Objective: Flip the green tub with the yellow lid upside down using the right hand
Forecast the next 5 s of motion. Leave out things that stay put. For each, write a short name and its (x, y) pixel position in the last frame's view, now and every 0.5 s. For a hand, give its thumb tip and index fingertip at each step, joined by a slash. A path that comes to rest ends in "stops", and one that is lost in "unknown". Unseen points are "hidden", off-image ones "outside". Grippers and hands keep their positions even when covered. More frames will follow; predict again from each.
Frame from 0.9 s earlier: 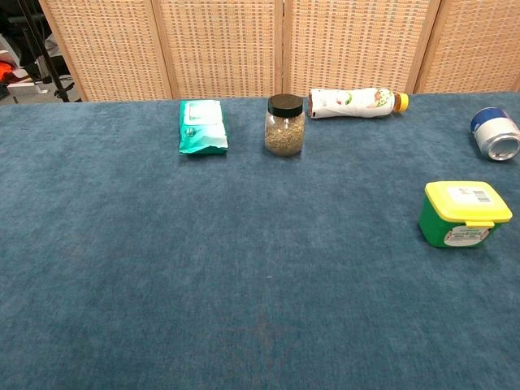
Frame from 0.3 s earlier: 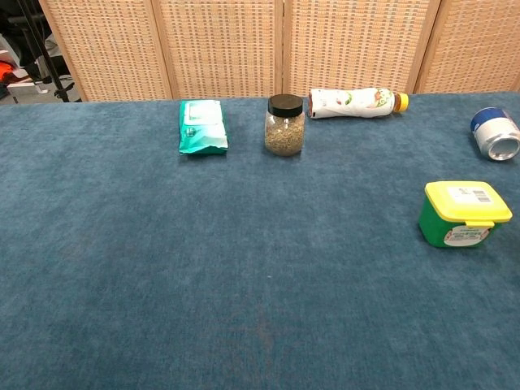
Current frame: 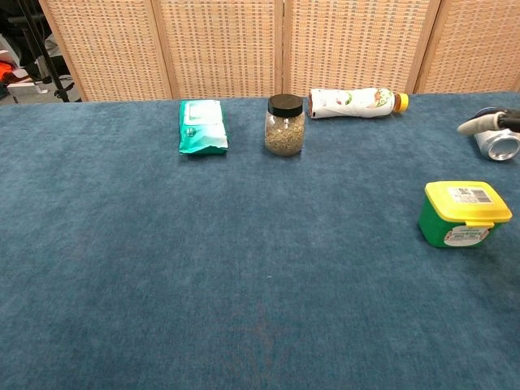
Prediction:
green tub with yellow lid: (463, 214) (463, 214) (466, 215) (444, 201) (419, 173) (420, 194) (431, 211) stops
right robot hand: (518, 218)/(457, 130) (479, 233)/(419, 154) (448, 243)/(422, 198) (426, 221)/(407, 180) (414, 178)/(401, 140) (419, 195)/(404, 151) (440, 187)/(416, 119) (463, 198)/(417, 102) (456, 219)/(404, 134) (423, 231)/(380, 164) (416, 229)/(389, 182)

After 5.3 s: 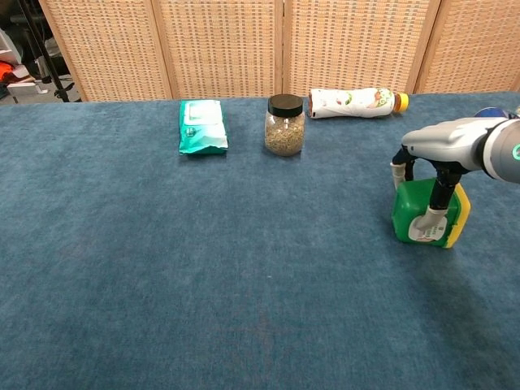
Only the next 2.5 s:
green tub with yellow lid: (430, 211) (413, 199) (401, 174) (414, 172) (429, 192) (443, 188)
right robot hand: (416, 227)/(399, 191) (401, 211)/(386, 174) (394, 180)/(382, 144) (412, 174)/(402, 140) (435, 183)/(420, 146) (466, 153)/(440, 103)

